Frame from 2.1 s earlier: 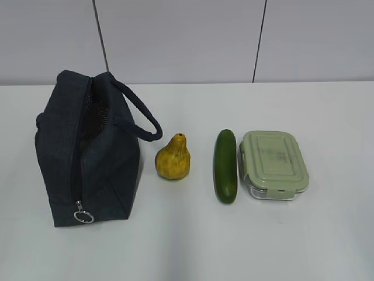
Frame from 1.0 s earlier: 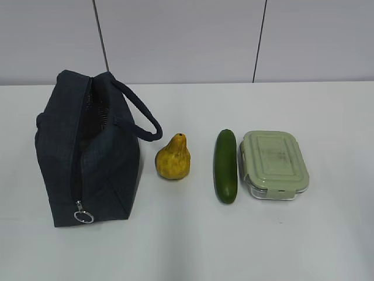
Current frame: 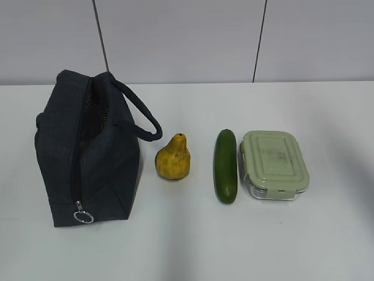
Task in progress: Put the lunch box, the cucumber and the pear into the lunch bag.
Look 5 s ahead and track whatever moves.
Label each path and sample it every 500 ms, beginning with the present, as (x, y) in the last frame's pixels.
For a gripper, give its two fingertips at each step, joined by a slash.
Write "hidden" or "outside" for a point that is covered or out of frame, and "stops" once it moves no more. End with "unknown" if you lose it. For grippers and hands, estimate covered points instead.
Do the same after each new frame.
robot's right gripper: outside (347, 111)/outside (313, 133)/(341, 135) (316, 130)/(338, 136) (297, 156)/(313, 163) (286, 162)/(301, 171) (286, 157)/(300, 167) (283, 157)/(296, 167) (282, 155)/(291, 164) stops

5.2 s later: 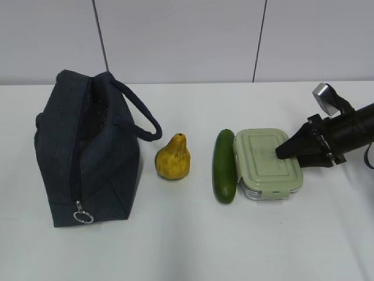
dark blue lunch bag: (89, 149) (89, 149) (89, 149) (89, 148) (90, 146) (90, 144) (95, 144) (102, 146) stops
green-lidded lunch box: (268, 163) (268, 163) (268, 163) (268, 163) (268, 163) (268, 163) (268, 163) (268, 163) (269, 162) (272, 159) (274, 152)
robot's left gripper: outside outside outside (24, 126)/(42, 122) (53, 144)/(59, 143) (57, 132)/(57, 132) (60, 115)/(60, 115) (83, 122)/(83, 122) stops
robot's right gripper: (282, 155)/(291, 163) (282, 155)/(291, 163) (282, 155)/(290, 163) (282, 155)/(290, 163) (282, 155)/(290, 163) (282, 155)/(290, 163) (281, 153)/(289, 161) (281, 153)/(289, 161) (282, 153)/(290, 161) (285, 150)/(293, 158) (288, 147)/(297, 154)

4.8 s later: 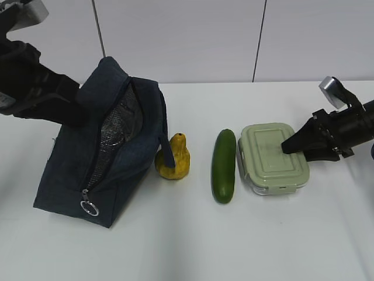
dark blue lunch bag: (102, 145) (102, 145) (102, 145) (102, 145) (102, 145) (102, 144) (102, 143) (100, 143) (95, 142) (89, 142) (88, 143)
green-lidded lunch box: (273, 158) (275, 144) (276, 129) (276, 109) (251, 102) (218, 91) (183, 81) (156, 86) (158, 108) (166, 128) (165, 132)
robot's left gripper: (83, 120)/(83, 120) (83, 120)/(83, 120) (83, 120)/(83, 120) (83, 119)/(83, 119) (83, 118)/(83, 118) (83, 118)/(83, 118) (83, 116)/(83, 116) (84, 115)/(84, 115) (84, 114)/(84, 114) (88, 104)/(88, 104) (100, 100)/(100, 100)
robot's right gripper: (288, 148)/(296, 156) (290, 133)/(298, 141) (291, 121)/(300, 129) (292, 100)/(301, 110) (267, 93)/(275, 102) (233, 84)/(241, 95) (201, 55)/(210, 67) (175, 70)/(186, 79) (173, 97)/(185, 104) (182, 113)/(194, 118) (181, 116)/(193, 120)

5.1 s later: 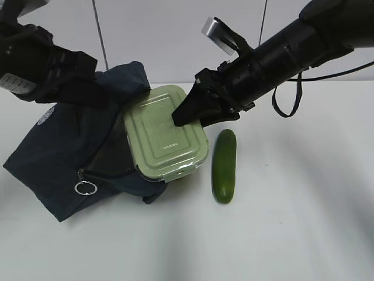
dark blue lunch bag: (88, 143) (100, 143) (108, 142) (111, 140) (109, 143) (104, 149) (97, 156) (89, 158) (82, 158) stops
green-lidded lunch box: (165, 133) (154, 123) (151, 124) (140, 126) (125, 134) (115, 147) (108, 158) (101, 162) (95, 163) stops
robot's left gripper: (104, 101)/(104, 101) (114, 100)/(114, 100) (119, 93)/(119, 93) (119, 88)/(119, 88) (120, 86)/(120, 86) (120, 93)/(120, 93) (106, 116)/(106, 116) (76, 130)/(76, 130) (57, 130)/(57, 130) (53, 129)/(53, 129) (53, 130)/(53, 130)
robot's right gripper: (179, 116)/(192, 120) (168, 107)/(181, 112) (168, 96)/(181, 102) (161, 111)/(174, 118) (133, 122)/(147, 126) (135, 138)/(150, 141) (135, 141)/(152, 144) (139, 139)/(157, 140) (162, 111)/(179, 106) (196, 112)/(212, 105) (197, 123)/(214, 117)

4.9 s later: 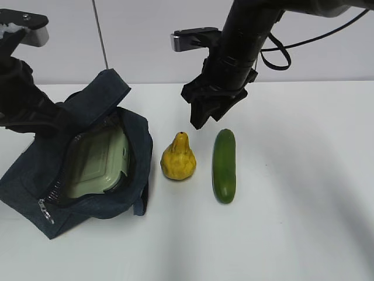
green cucumber: (224, 166) (224, 166) (224, 166) (225, 166) (229, 167) (230, 167) (237, 134) (225, 104) (194, 98) (166, 110) (144, 132)
robot's left gripper: (53, 129)/(53, 129) (53, 130)/(53, 130) (53, 130)/(54, 130) (54, 130)/(54, 130) (54, 131)/(54, 131) (53, 131)/(53, 131) (53, 131)/(53, 131) (53, 131)/(53, 131) (54, 130)/(54, 130) (59, 125)/(59, 125) (61, 123)/(61, 123)
robot's right gripper: (198, 122)/(214, 115) (210, 123)/(228, 117) (211, 143)/(239, 139) (210, 158)/(238, 155) (216, 166)/(239, 163) (218, 166)/(236, 163) (224, 137)/(242, 133) (217, 92)/(237, 90) (179, 87)/(199, 91) (150, 104)/(169, 110) (132, 119)/(152, 126)

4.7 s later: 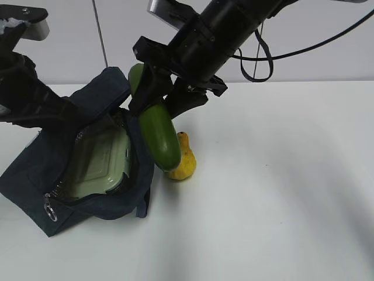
dark blue lunch bag: (81, 156) (81, 156) (82, 155) (82, 155) (81, 154) (77, 154) (74, 154) stops
green cucumber: (154, 118) (135, 143) (105, 153) (104, 147) (98, 149) (82, 163) (65, 178) stops
robot's left gripper: (59, 124)/(59, 124) (61, 121)/(61, 121) (64, 120)/(64, 120) (66, 119)/(66, 119) (65, 120)/(65, 120) (59, 123)/(59, 123) (38, 124)/(38, 124) (36, 125)/(36, 125) stops
robot's right gripper: (141, 107)/(161, 113) (123, 128)/(142, 137) (95, 134)/(113, 144) (96, 121)/(114, 130) (97, 128)/(119, 136) (98, 132)/(125, 139) (147, 118)/(172, 112) (173, 120)/(196, 108) (170, 137)/(192, 125) (169, 147)/(192, 136) (174, 146)/(187, 140)

